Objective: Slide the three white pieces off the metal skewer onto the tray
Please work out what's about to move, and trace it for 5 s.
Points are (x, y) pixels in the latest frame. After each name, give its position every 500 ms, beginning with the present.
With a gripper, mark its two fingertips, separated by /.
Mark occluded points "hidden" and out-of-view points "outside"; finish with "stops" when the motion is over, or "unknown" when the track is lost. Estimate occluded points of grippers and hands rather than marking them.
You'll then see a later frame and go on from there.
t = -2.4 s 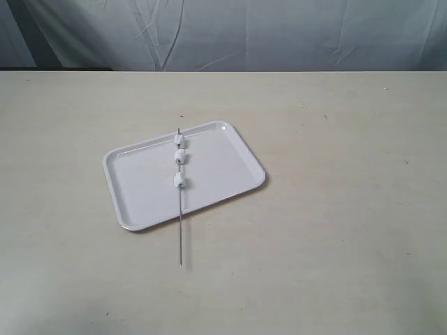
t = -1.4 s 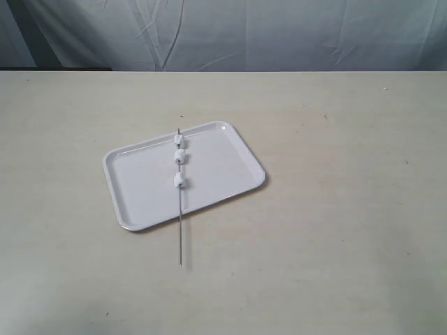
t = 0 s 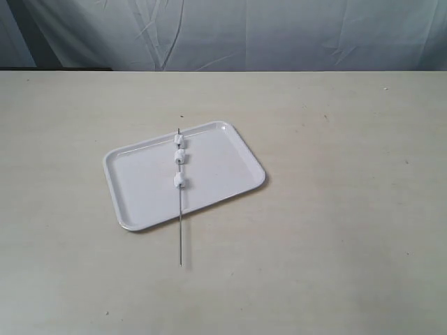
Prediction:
metal skewer: (180, 197) (180, 197) (180, 197) (180, 197) (180, 197) (180, 197) (175, 197) (170, 196) (168, 196) (168, 196) (168, 182)
robot's left gripper: outside outside outside (69, 193)/(69, 193) (88, 175)/(106, 169) (99, 174)/(115, 166) (100, 170)/(116, 162) (100, 169)/(116, 161) (102, 169)/(118, 161) (82, 167)/(100, 161) (86, 168)/(104, 160)
robot's right gripper: outside outside outside (300, 173)/(320, 178) (202, 204)/(219, 208) (182, 234)/(199, 237) (165, 231)/(182, 235) (164, 231)/(164, 231) (192, 243)/(192, 243) (146, 219)/(178, 215) (143, 237)/(165, 236)

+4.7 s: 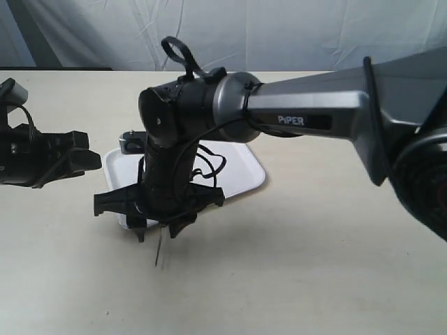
metal skewer: (168, 196) (168, 173) (168, 149) (170, 129) (170, 128) (170, 128) (171, 127) (171, 125) (170, 101) (197, 96) (250, 108)
white piece: hidden hidden (135, 94) (133, 69) (133, 69) (133, 69) (133, 69) (132, 68) (128, 40) (149, 28) (210, 25)
white piece: hidden hidden hidden (159, 110) (159, 110) (159, 110) (159, 109) (159, 108) (159, 85) (186, 81) (241, 91)
robot's left gripper: (85, 168)/(102, 161) (87, 167)/(104, 160) (90, 168)/(107, 160) (93, 169)/(110, 161) (93, 168)/(110, 160) (93, 168)/(110, 160) (93, 167)/(110, 159) (95, 167)/(112, 159) (111, 159)/(126, 150) (125, 149)/(138, 140) (134, 133)/(144, 124)
robot's right gripper: (138, 235)/(169, 232) (151, 244)/(166, 243) (188, 197)/(189, 196) (194, 176)/(195, 175) (195, 175)/(196, 175) (195, 175)/(196, 175) (195, 175)/(196, 175) (199, 172)/(200, 171) (201, 156)/(202, 155) (229, 144)/(230, 143) (291, 173)/(292, 172)

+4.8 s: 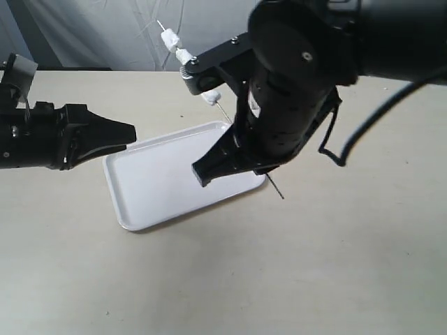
metal skewer: (221, 110) (284, 107) (275, 114) (238, 128) (222, 156) (223, 186) (226, 196) (216, 193) (201, 200) (198, 202) (196, 204)
white piece: (170, 39) (255, 8) (251, 3) (211, 21) (190, 56) (191, 96) (198, 113) (191, 111) (176, 121) (174, 123) (173, 124)
white piece: (185, 59) (265, 32) (259, 33) (220, 54) (200, 86) (201, 122) (206, 137) (198, 134) (183, 142) (180, 144) (178, 144)
white piece: (210, 95) (277, 86) (270, 94) (234, 113) (217, 140) (217, 168) (220, 177) (210, 175) (195, 182) (191, 183) (189, 184)
robot's left gripper: (128, 143)/(140, 134) (133, 133)/(147, 121) (153, 145)/(166, 133) (159, 138)/(170, 126) (163, 129)/(176, 120) (168, 123)/(183, 114) (158, 136)/(175, 118) (173, 132)/(187, 115) (172, 131)/(186, 114) (171, 129)/(182, 118) (174, 126)/(179, 121)
robot's right gripper: (256, 166)/(257, 166) (322, 187)/(323, 186) (280, 201)/(281, 200) (243, 219)/(244, 218) (232, 242)/(233, 241) (240, 254)/(241, 254) (236, 258)/(237, 258) (235, 269)/(236, 269) (209, 265)/(210, 265) (207, 267)/(208, 267) (204, 268)/(205, 268)

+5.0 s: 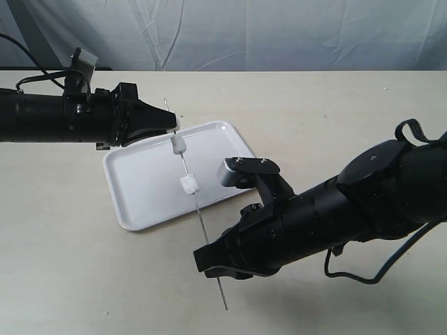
metal skewer: (196, 204) (197, 213) (221, 225) (205, 162) (210, 175) (204, 176) (197, 177) (197, 200) (213, 228) (228, 203) (221, 161)
white piece: (172, 124) (168, 124) (156, 137) (165, 149) stops
white piece: (178, 144) (176, 151) (195, 170) (188, 110) (196, 125) (188, 126) (180, 128) (170, 133) (160, 135) (170, 151) (185, 167)
white piece: (189, 184) (187, 188) (211, 205) (200, 147) (205, 161) (198, 161) (191, 161) (187, 178) (200, 206) (218, 186) (216, 146)
robot's left gripper: (174, 126)/(179, 121) (167, 126)/(172, 122) (147, 120)/(158, 113) (178, 136)/(188, 122) (181, 135)/(190, 121) (178, 136)/(188, 122) (180, 133)/(185, 125) (170, 136)/(177, 129) (158, 134)/(165, 128) (158, 147)/(169, 139) (177, 142)/(188, 128)
robot's right gripper: (204, 268)/(205, 268) (204, 273)/(205, 273) (236, 287)/(237, 287) (217, 223)/(218, 223) (221, 231)/(222, 230) (211, 232)/(212, 231) (207, 233)/(208, 233) (205, 241)/(206, 241) (220, 284)/(221, 283) (271, 259)/(272, 259) (231, 202)/(232, 201)

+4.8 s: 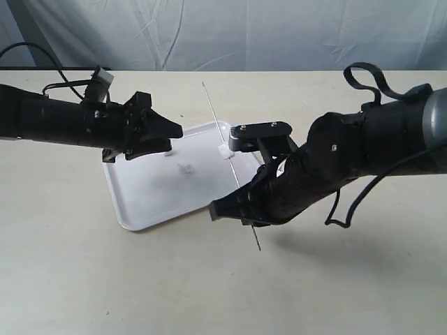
metal skewer: (232, 166) (205, 153) (186, 146) (186, 152) (192, 167) (223, 209) (262, 204) (234, 161) (216, 151) (224, 156) (237, 153)
white piece: (226, 151) (201, 139) (182, 131) (180, 130) (177, 130) (166, 132) (163, 139) (177, 154) stops
robot's left gripper: (171, 147)/(184, 134) (182, 137)/(192, 122) (183, 135)/(190, 123) (184, 133)/(189, 126) (180, 130)/(185, 122) (166, 133)/(173, 126) (155, 137)/(164, 129) (153, 157)/(161, 151) (147, 159)/(147, 159) (97, 167)/(97, 167) (12, 173)/(12, 173)
robot's right gripper: (245, 222)/(246, 222) (201, 197)/(202, 196) (192, 197)/(194, 197) (191, 198)/(192, 198) (196, 219)/(197, 219) (239, 265)/(240, 265) (301, 251)/(302, 251) (260, 210)/(261, 210) (245, 194)/(246, 194) (249, 200)/(251, 198) (236, 158)/(256, 145)

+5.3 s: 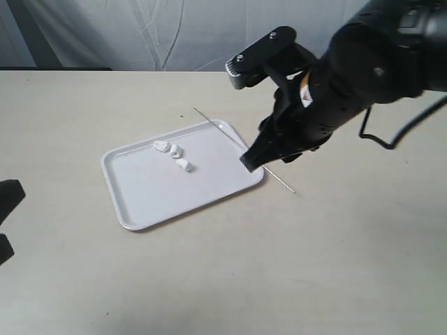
metal skewer: (244, 150) (277, 134) (294, 126) stops
robot's left gripper: (19, 186)/(19, 186) (44, 200)/(44, 200) outside outside outside outside outside outside stops
robot's right gripper: (267, 151)/(288, 135) (332, 105)/(361, 88) outside outside outside outside stops

